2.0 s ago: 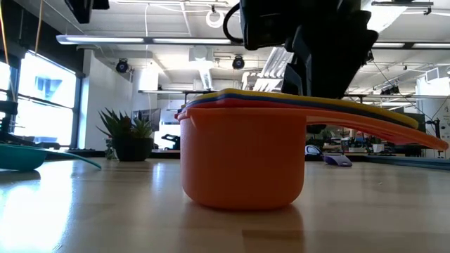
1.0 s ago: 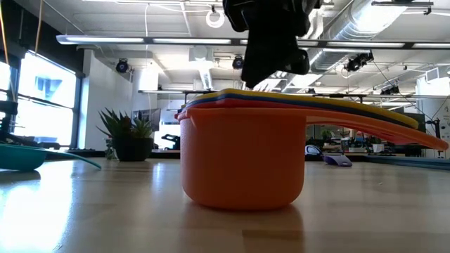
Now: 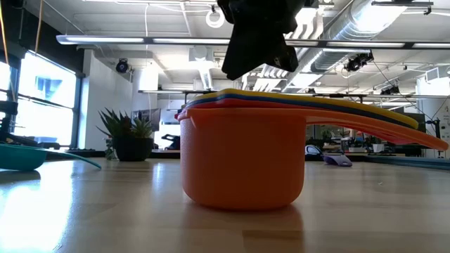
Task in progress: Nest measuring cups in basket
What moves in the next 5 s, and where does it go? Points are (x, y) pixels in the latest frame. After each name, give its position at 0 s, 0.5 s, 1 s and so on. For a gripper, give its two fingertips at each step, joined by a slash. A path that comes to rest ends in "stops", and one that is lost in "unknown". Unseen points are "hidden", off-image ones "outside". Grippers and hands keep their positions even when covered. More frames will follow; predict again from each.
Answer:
green measuring cup: hidden hidden hidden hidden (0, 151) (72, 124) (129, 119) (167, 129) (166, 151) (166, 158) (169, 159)
robot's left gripper: outside outside outside outside outside (50, 137)/(51, 136) (140, 119)/(140, 118) (158, 132)/(159, 132) (158, 152)/(159, 152) (155, 155)/(158, 154) (157, 144)/(162, 142)
robot's right gripper: (226, 73)/(229, 78) (227, 71)/(231, 76) (228, 71)/(231, 76) (228, 71)/(231, 76) (229, 72)/(232, 77) (239, 68)/(242, 72) (231, 33)/(234, 36) outside/(223, 3) (222, 2)/(225, 5) stops

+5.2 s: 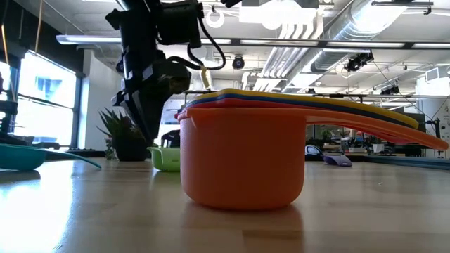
green measuring cup: (171, 159) (172, 160) (172, 160) (172, 160) (172, 160) (172, 160) (174, 159) (182, 147) (200, 93) (226, 22) (243, 12)
robot's left gripper: (151, 140)/(155, 139) (145, 106)/(147, 104) (132, 48)/(134, 43) (124, 39)/(125, 33) (123, 40)/(124, 34) (123, 40)/(124, 34) (123, 41)/(123, 35) (121, 42)/(122, 36) stops
robot's right gripper: (223, 3)/(226, 6) (223, 4)/(227, 7) (214, 10)/(225, 20) (199, 61)/(213, 68) (188, 116)/(204, 120) (186, 141)/(202, 143) (185, 160)/(198, 161) (196, 162)/(196, 162) (205, 102)/(206, 102) (217, 51)/(217, 51) (218, 23)/(218, 23)

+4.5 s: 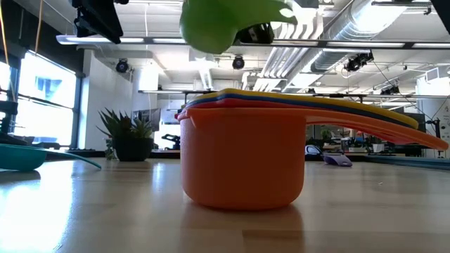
green measuring cup: (226, 22) (243, 12) (257, 28) (260, 54) (261, 76) (261, 92) (260, 107) (260, 112) stops
robot's left gripper: (120, 43)/(122, 37) (119, 43)/(123, 37) (121, 51)/(125, 45) (125, 64)/(129, 59) (125, 62)/(128, 57) (124, 61)/(128, 56) (124, 61)/(128, 56) (120, 52)/(122, 47) (78, 55)/(78, 49) (25, 91)/(21, 88) (20, 119)/(18, 117)
robot's right gripper: (217, 51)/(217, 51) (218, 23)/(218, 23) (221, 59)/(221, 59) (223, 81)/(223, 81) (230, 109)/(230, 109) (234, 105)/(231, 110) (224, 70)/(224, 76) (221, 42)/(225, 47) (240, 51)/(244, 52) stops

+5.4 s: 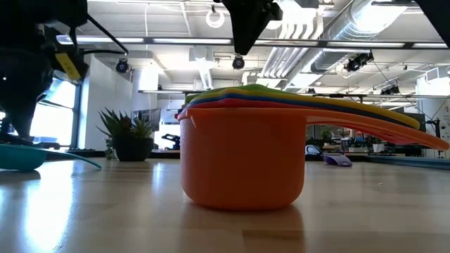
teal measuring cup: (27, 157) (27, 157) (27, 157) (74, 141) (120, 124) (167, 108) (172, 137) (166, 155) (166, 156) stops
robot's left gripper: (25, 138)/(24, 137) (19, 149)/(19, 150) (23, 154)/(23, 154) (48, 151)/(48, 151) (108, 125)/(109, 125) (162, 110)/(162, 109) (170, 139)/(170, 139) (164, 151)/(164, 150) (163, 151)/(164, 150) (161, 141)/(162, 139) (133, 95)/(134, 93)
robot's right gripper: (239, 53)/(243, 55) (240, 53)/(244, 55) (241, 53)/(244, 55) (241, 53)/(244, 55) (243, 33)/(249, 35) (252, 16)/(257, 18) (252, 18)/(257, 20) (252, 18)/(257, 20) (252, 18)/(257, 20) (252, 18)/(257, 20) (244, 14)/(248, 17)

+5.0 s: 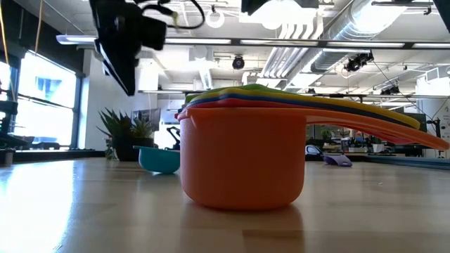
teal measuring cup: (165, 160) (165, 160) (165, 160) (165, 160) (165, 160) (165, 160) (165, 160) (174, 141) (199, 93) (227, 47) (252, 49)
robot's left gripper: (133, 95)/(134, 93) (118, 58)/(118, 53) (112, 40)/(113, 35) (113, 40)/(114, 35) (110, 31)/(111, 26) (109, 28)/(110, 23) (110, 29)/(110, 24) (110, 30)/(110, 24) (106, 33)/(106, 28) stops
robot's right gripper: (244, 14)/(248, 17) outside/(222, 9) (176, 22)/(184, 33) (159, 81)/(166, 87) (161, 127)/(166, 129) (159, 150)/(165, 150) (164, 160)/(168, 160) (170, 160)/(171, 160) (178, 103)/(178, 103) (225, 62)/(225, 62) (250, 74)/(250, 74)

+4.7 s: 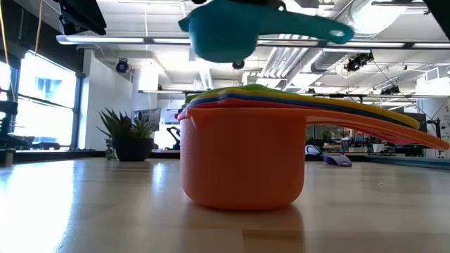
teal measuring cup: (246, 29) (257, 63) (257, 87) (257, 100) stops
robot's left gripper: (105, 34)/(105, 29) (105, 34)/(105, 29) (105, 34)/(105, 29) (105, 34)/(105, 29) (105, 34)/(105, 29) (107, 36)/(107, 31) (116, 42)/(117, 40) (119, 40)/(122, 39) (123, 42)/(126, 41) (129, 53)/(132, 53) (132, 57)/(135, 57)
robot's right gripper: (238, 51)/(238, 51) (249, 82)/(249, 82) (254, 94)/(256, 96) (250, 90)/(256, 97) (246, 78)/(251, 80) (268, 85)/(271, 85) (305, 101)/(309, 101) (318, 120)/(324, 120) (319, 138)/(327, 138) (318, 146)/(325, 146) (320, 153)/(326, 152)

